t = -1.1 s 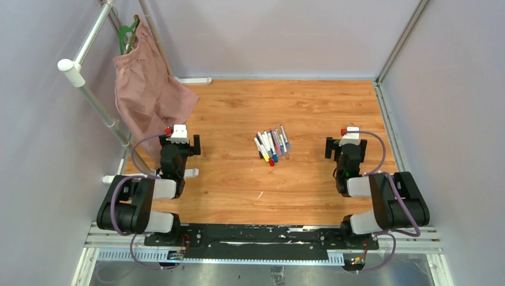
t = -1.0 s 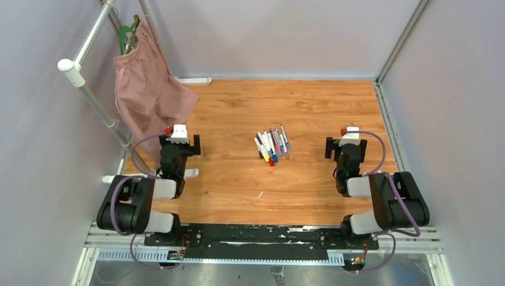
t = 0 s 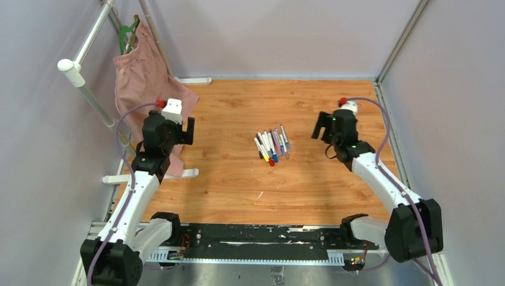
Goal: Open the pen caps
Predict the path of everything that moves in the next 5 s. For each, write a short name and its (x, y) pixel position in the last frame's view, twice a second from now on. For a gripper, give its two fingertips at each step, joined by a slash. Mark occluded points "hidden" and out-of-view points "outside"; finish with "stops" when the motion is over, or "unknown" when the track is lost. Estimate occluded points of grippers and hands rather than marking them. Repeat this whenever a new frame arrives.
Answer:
yellow pen cap: (267, 159) (264, 158) (260, 157) (257, 156) (255, 155) (255, 155) (254, 155) (256, 156) (260, 157) (263, 161) (263, 167)
white marker with black cap: (258, 148) (255, 148) (253, 148) (250, 148) stops
robot's left gripper: (165, 123)/(190, 127) (166, 142)/(190, 148) (165, 144)/(188, 152) stops
robot's right gripper: (315, 129)/(335, 133) (258, 140)/(262, 139) (253, 149)/(258, 146) (254, 149)/(259, 146) (255, 150)/(260, 147) (252, 149)/(259, 147) (255, 156)/(263, 155) (255, 152)/(264, 152) (260, 152)/(264, 152) (261, 153)/(264, 153) (260, 160)/(262, 159)

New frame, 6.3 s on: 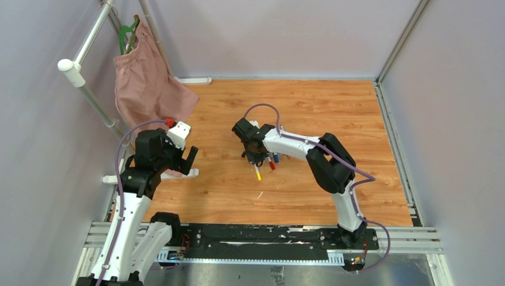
white marker with yellow end: (256, 168) (243, 141) (232, 128) (229, 126) (227, 136) (226, 158) (227, 169) (227, 170) (229, 173) (231, 175) (256, 179)
yellow pen cap: (259, 176) (242, 153) (229, 141) (224, 140) hidden hidden hidden hidden hidden hidden hidden
robot's left gripper: (170, 147)/(193, 158) (188, 142)/(207, 154) (212, 135)/(228, 148) (222, 138)/(229, 142) (222, 146)/(224, 148) (214, 169)/(214, 172) (212, 171)/(213, 174) (212, 172)/(212, 176) (215, 171)/(216, 185) (217, 178)/(217, 180) (213, 171)/(213, 174)
robot's right gripper: (256, 162)/(256, 162) (248, 137)/(248, 137) (233, 122)/(233, 122) (229, 120)/(229, 120) (226, 124)/(235, 126) (234, 147)/(241, 145) (218, 172)/(222, 171) (218, 176)/(218, 176) (221, 181)/(221, 181) (221, 179)/(222, 179) (249, 183)/(249, 182)

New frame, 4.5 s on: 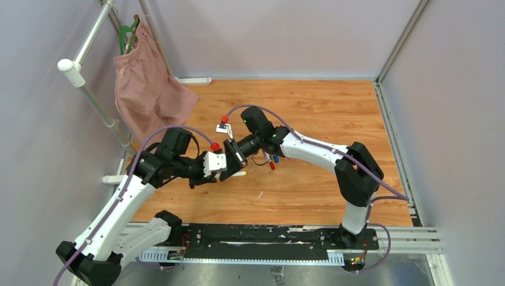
white marker with yellow end: (231, 175) (256, 179) (301, 154) hidden hidden (309, 157) stops
robot's left gripper: (217, 178)/(217, 180) (213, 171)/(213, 174) (216, 159)/(217, 162) (213, 153)/(214, 154) (213, 156)/(217, 160) (204, 140)/(215, 148) (198, 126)/(216, 139) (191, 132)/(210, 145) (188, 136)/(207, 149) stops
robot's right gripper: (221, 179)/(221, 179) (249, 182)/(249, 182) (293, 151)/(295, 151) (320, 148)/(321, 148) (317, 149)/(318, 149) (309, 151)/(313, 151) (306, 155)/(310, 155) (290, 139)/(293, 138) (284, 145)/(284, 145) stops

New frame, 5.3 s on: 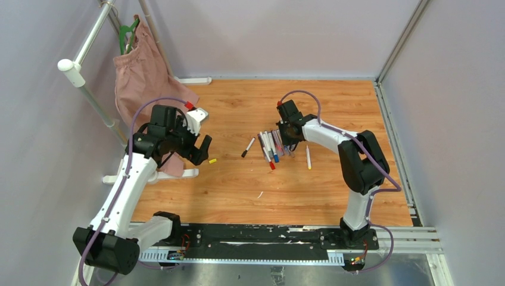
white pen with pinkish-brown tip: (286, 146) (288, 145) (289, 145) (291, 145) (292, 145) (292, 146) (288, 146) (266, 140) (243, 135) (230, 131) (226, 136)
translucent pinkish pen cap: (290, 155) (292, 154) (294, 153) (296, 153) (297, 153) (296, 154) (291, 155) (267, 152) (244, 148) (232, 146) hidden
robot's left gripper: (190, 142)/(208, 156) (191, 142)/(209, 156) (191, 143)/(209, 157) (192, 144)/(209, 158) (191, 143)/(209, 158) (191, 143)/(209, 158) (192, 143)/(209, 158) (195, 144)/(212, 159) (209, 141)/(223, 153) (220, 140)/(232, 150) (224, 144)/(226, 145)
robot's right gripper: (286, 143)/(286, 143) (287, 144)/(288, 143) (287, 146)/(289, 145) (286, 139)/(290, 138) (288, 143)/(291, 143) (288, 145)/(291, 145) (286, 145)/(289, 144) (280, 138)/(280, 138) (241, 134)/(241, 134) (227, 130)/(227, 130) (225, 129)/(226, 129)

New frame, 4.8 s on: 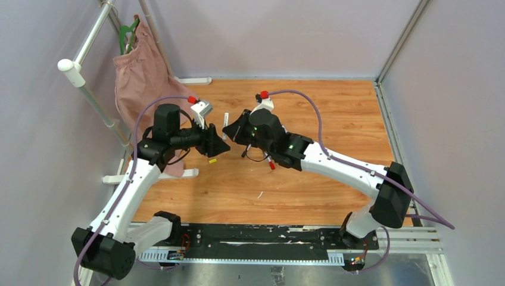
white pen with pinkish-brown tip: (226, 130) (226, 144) (226, 158) (226, 165) (227, 167) (231, 170) (243, 172) (269, 167) hidden hidden hidden
robot's left gripper: (223, 141)/(230, 147) (219, 149)/(221, 151) (213, 164)/(214, 167) (214, 168)/(215, 170) (213, 163)/(215, 179) (218, 174)/(219, 179) (223, 174)/(223, 177) (211, 165)/(211, 168) (224, 157)/(225, 159) (225, 157)/(226, 159) (219, 158)/(224, 166)
robot's right gripper: (225, 129)/(225, 129) (228, 128)/(238, 130) (227, 146)/(237, 147) (216, 168)/(222, 169) (219, 173)/(220, 173) (224, 178)/(224, 178) (232, 178)/(232, 178) (259, 180)/(260, 180) (308, 152)/(309, 152) (323, 151)/(325, 152) (316, 148)/(317, 148)

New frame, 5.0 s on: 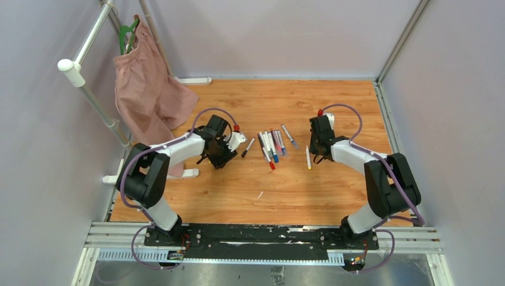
white pen with pale blue cap: (290, 136) (290, 136) (290, 136) (290, 136) (289, 136) (286, 139) (268, 122) (235, 129) (227, 127) (227, 134) (225, 148)
robot's left gripper: (219, 159)/(224, 167) (215, 140)/(227, 156) (207, 128)/(222, 145) (196, 125)/(213, 140) (194, 126)/(212, 141) (193, 126)/(211, 142) (207, 133)/(222, 148) (223, 134)/(234, 146) (229, 143)/(232, 147) (222, 146)/(224, 149) (208, 160)/(209, 164)
robot's right gripper: (316, 148)/(317, 148) (311, 149)/(318, 151) (309, 142)/(317, 144) (284, 126)/(293, 126) (283, 135)/(289, 134) (285, 135)/(285, 135) (266, 120)/(266, 120) (235, 123)/(235, 123) (227, 123)/(227, 123) (229, 124)/(239, 125) (230, 132)/(240, 132)

